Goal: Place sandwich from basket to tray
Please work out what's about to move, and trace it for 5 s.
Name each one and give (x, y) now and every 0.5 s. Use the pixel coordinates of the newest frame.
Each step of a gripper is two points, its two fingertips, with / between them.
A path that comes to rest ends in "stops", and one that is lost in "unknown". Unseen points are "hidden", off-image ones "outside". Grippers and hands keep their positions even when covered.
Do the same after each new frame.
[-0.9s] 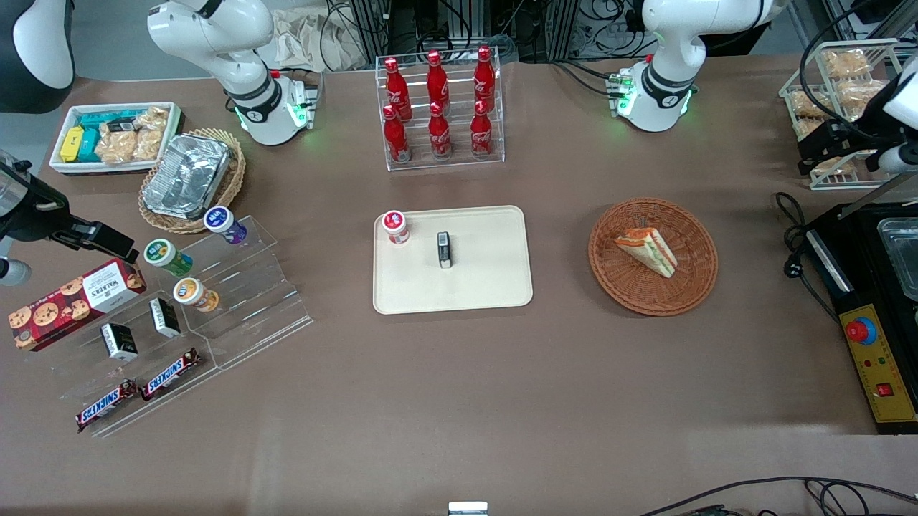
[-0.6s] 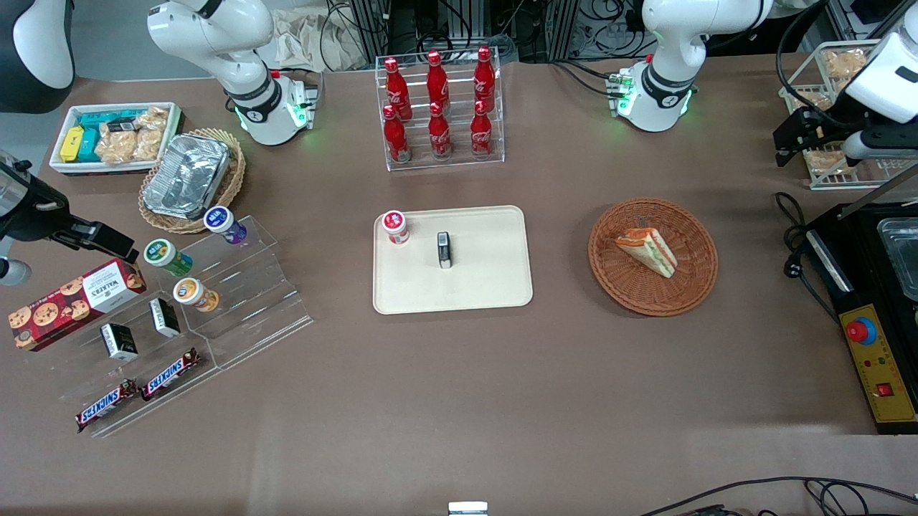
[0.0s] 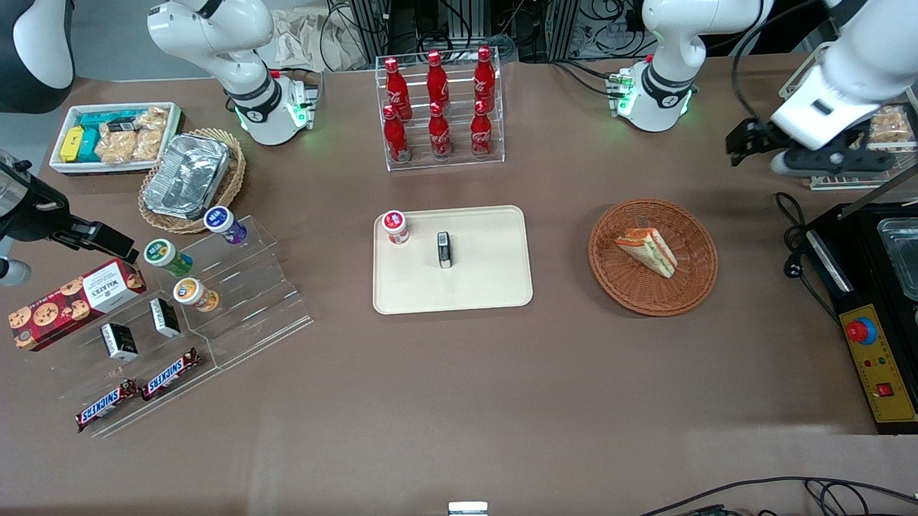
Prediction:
wrapped triangular sandwich: (648, 251) (648, 251) (648, 251) (648, 251) (648, 251) (648, 251) (654, 246) (662, 246) (650, 242) (600, 239) (542, 245)
gripper: (733, 163)/(791, 164) (708, 187)/(760, 183) (687, 214)/(731, 201) (671, 235)/(705, 212) (647, 252)/(674, 226) (641, 254)/(662, 232) (653, 244)/(659, 238) (669, 242)/(673, 237) (656, 236)/(661, 231) (598, 219)/(605, 215) (531, 224)/(537, 222)

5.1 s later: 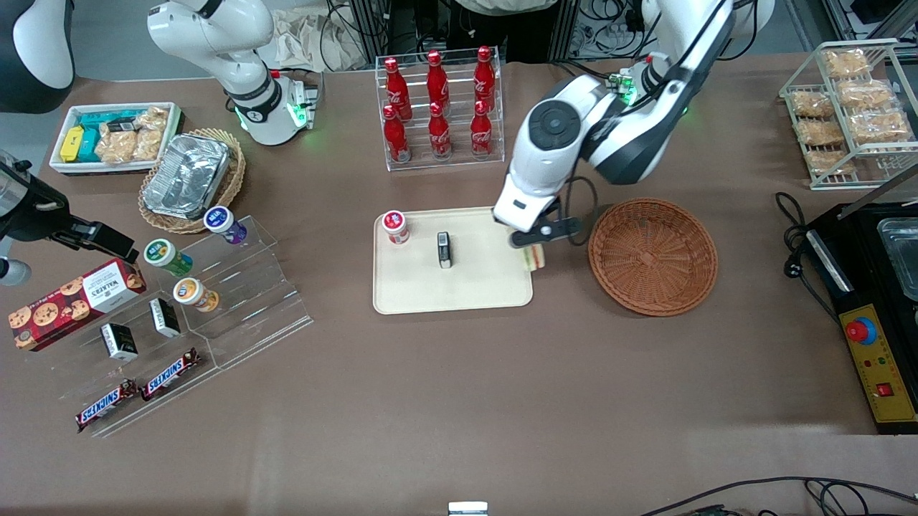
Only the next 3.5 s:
wrapped triangular sandwich: (528, 247) (512, 258) stops
gripper: (519, 226)/(525, 225) (506, 242)/(512, 241) (501, 246)/(512, 246) (514, 252)/(551, 247) (579, 250)/(623, 238) (646, 245)/(695, 236) (711, 229)/(767, 231) (757, 218)/(815, 217)

